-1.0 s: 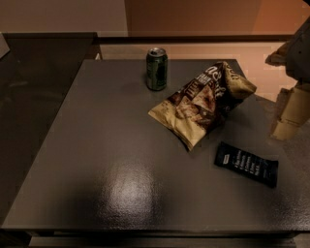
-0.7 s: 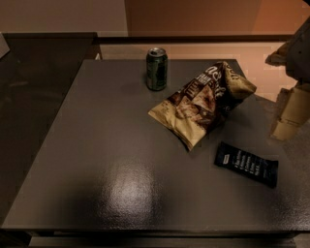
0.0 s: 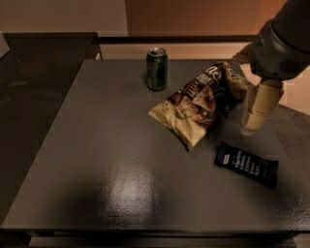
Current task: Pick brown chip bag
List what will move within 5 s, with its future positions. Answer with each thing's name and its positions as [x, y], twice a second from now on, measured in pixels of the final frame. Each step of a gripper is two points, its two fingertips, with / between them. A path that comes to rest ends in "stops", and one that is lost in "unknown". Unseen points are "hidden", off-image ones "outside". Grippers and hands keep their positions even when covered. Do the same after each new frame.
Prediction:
brown chip bag: [202, 103] [202, 103] [202, 103] [202, 103] [202, 103] [203, 103] [203, 105] [205, 103] [206, 101] [205, 91] [207, 76]
robot gripper: [248, 133]/[233, 60] [231, 126]/[209, 60] [225, 123]/[196, 60] [221, 123]/[189, 62] [223, 123]/[187, 67] [222, 122]/[189, 75] [215, 116]/[196, 85] [211, 110]/[198, 88] [207, 104]/[200, 90] [208, 93]/[200, 79] [210, 77]/[203, 64]

